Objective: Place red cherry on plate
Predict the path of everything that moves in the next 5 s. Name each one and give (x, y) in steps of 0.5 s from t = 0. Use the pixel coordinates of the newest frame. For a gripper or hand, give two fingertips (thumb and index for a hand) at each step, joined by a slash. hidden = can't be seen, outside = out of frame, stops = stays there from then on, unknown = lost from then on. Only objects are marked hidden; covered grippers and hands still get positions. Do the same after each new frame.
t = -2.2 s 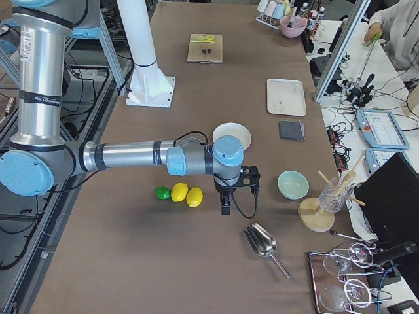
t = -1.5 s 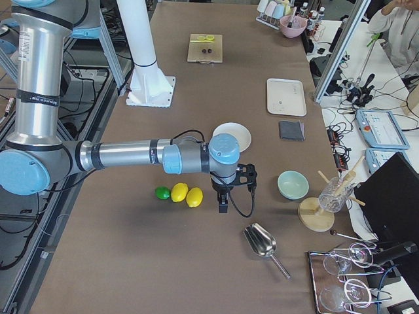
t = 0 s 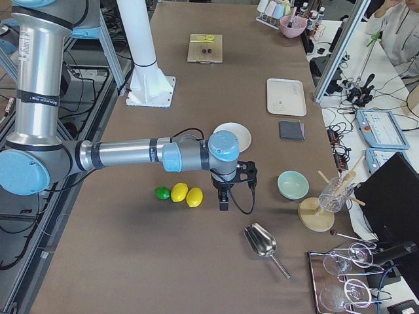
robot's left gripper: outside outside outside outside/(235, 0) outside/(234, 1) outside/(234, 1) outside/(234, 3) outside/(234, 5) (236, 2)/(233, 7) stops
robot's right gripper: (222, 184)/(224, 206) (222, 183)/(223, 206) (222, 184)/(223, 206) (222, 185)/(223, 207) (221, 185)/(222, 207) (220, 181)/(222, 203) (218, 168)/(223, 188) (222, 149)/(227, 166) (225, 137)/(229, 154) (228, 141)/(231, 157) (230, 142)/(232, 156)

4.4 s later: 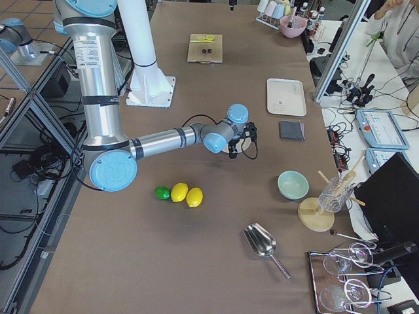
round white plate: (232, 137) (232, 137) (232, 136) (228, 117) (224, 97) (222, 90) stops
pair of dark red cherries: (207, 51) (207, 51) (207, 51) (207, 51) (207, 51) (207, 51) (207, 51) (207, 51) (207, 51) (207, 51) (210, 60)
robot's left gripper: (236, 4)/(233, 9) (236, 4)/(233, 9) (236, 4)/(234, 9) (236, 4)/(235, 9) (228, 16)/(229, 20) (217, 32)/(218, 37) (212, 42)/(212, 47) (210, 47)/(210, 51) (211, 50)/(211, 53) (211, 51)/(211, 52) (214, 53)/(214, 54)
robot's right gripper: (227, 140)/(230, 156) (229, 141)/(231, 156) (231, 146)/(232, 151) (232, 134)/(232, 135) (225, 107)/(225, 107) (219, 98)/(219, 98) (217, 99)/(216, 99) (222, 96)/(221, 103) (229, 95)/(226, 108) (232, 95)/(228, 108) (235, 100)/(231, 114)

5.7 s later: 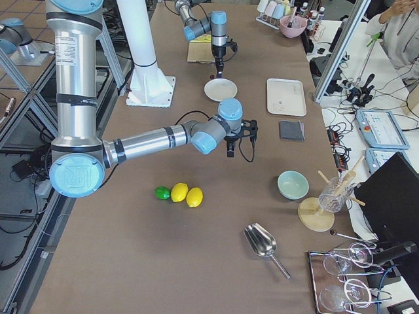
pair of dark red cherries: (215, 77) (217, 83) (217, 86) (217, 88) stops
human hand on the left: (406, 8)/(411, 4) (406, 8)/(411, 4) (406, 8)/(411, 4) (406, 7)/(411, 3) (406, 7)/(411, 3) (396, 7)/(398, 3) (390, 8)/(391, 3) (391, 12)/(393, 8) (389, 23)/(390, 20) (382, 31)/(377, 31) (376, 37)/(367, 40)
robot's left gripper: (220, 75)/(220, 76) (222, 83)/(223, 84) (222, 80)/(224, 84) (231, 57)/(233, 63) (246, 22)/(243, 29) (246, 3)/(242, 8) outside outside outside outside outside
robot's right gripper: (232, 135)/(231, 153) (229, 141)/(229, 160) (228, 142)/(228, 160) (229, 141)/(229, 160) (233, 151)/(234, 169) (233, 170)/(237, 191) (226, 183)/(232, 205) (223, 192)/(231, 213) (226, 191)/(233, 212) (225, 192)/(233, 213) (223, 193)/(231, 214)

